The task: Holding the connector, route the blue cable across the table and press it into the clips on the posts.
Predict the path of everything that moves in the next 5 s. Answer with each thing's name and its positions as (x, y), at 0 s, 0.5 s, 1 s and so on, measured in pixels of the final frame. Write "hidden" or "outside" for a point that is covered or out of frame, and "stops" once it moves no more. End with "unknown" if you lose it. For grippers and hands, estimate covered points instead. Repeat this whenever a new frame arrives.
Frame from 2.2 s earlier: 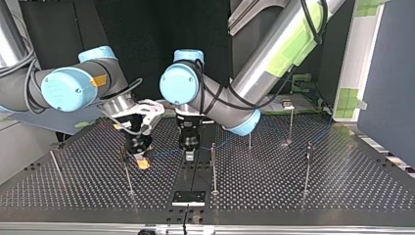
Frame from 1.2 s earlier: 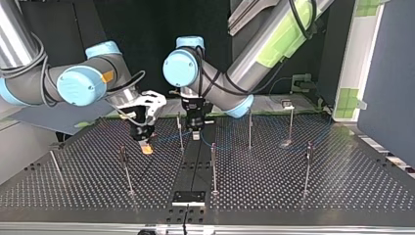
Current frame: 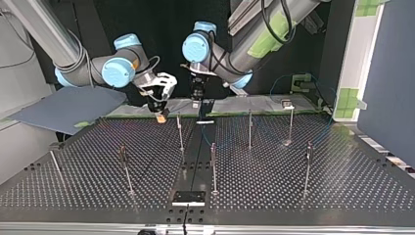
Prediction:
blue cable with connector: (253, 117) (252, 116) (251, 116) (250, 117) (248, 118) (247, 119) (245, 120) (244, 120) (243, 121) (240, 121) (238, 121)
robot's left gripper: (195, 107) (190, 109) (194, 122) (193, 117) (189, 115) (194, 126) (197, 133) (196, 130) (189, 122) (178, 105) (156, 95)
robot's right gripper: (164, 115) (161, 110) (154, 114) (152, 118) (151, 118) (149, 119) (143, 124) (142, 124) (139, 124) (130, 126) (126, 125)

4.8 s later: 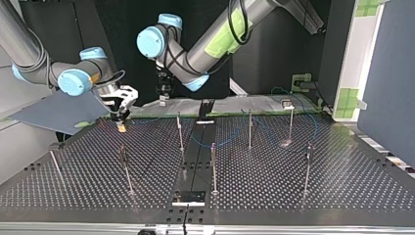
blue cable with connector: (238, 121) (238, 121) (238, 121) (238, 121) (237, 121) (237, 121) (235, 122) (229, 125) (223, 127) (222, 128) (221, 130)
robot's left gripper: (164, 101) (157, 98) (156, 111) (162, 122) (153, 125) (153, 122) (156, 122) (151, 130) (143, 132) (141, 137) (147, 154)
robot's right gripper: (126, 125) (127, 124) (126, 123) (126, 123) (124, 123) (124, 124) (123, 125) (108, 144) (92, 151) stops

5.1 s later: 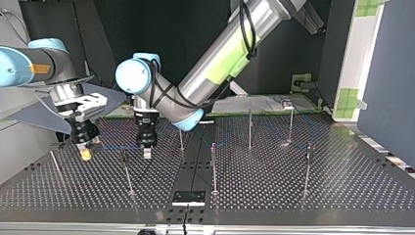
robot's left gripper: (148, 157) (150, 160) (149, 158) (148, 151) (139, 133) (137, 130) (142, 132) (152, 128) (165, 113) (174, 103) (181, 94)

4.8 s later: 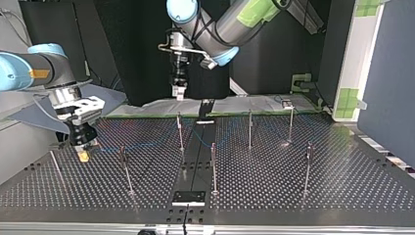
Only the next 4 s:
robot's left gripper: (178, 97) (186, 88) (195, 79) (203, 69) (212, 59) (221, 49) stops

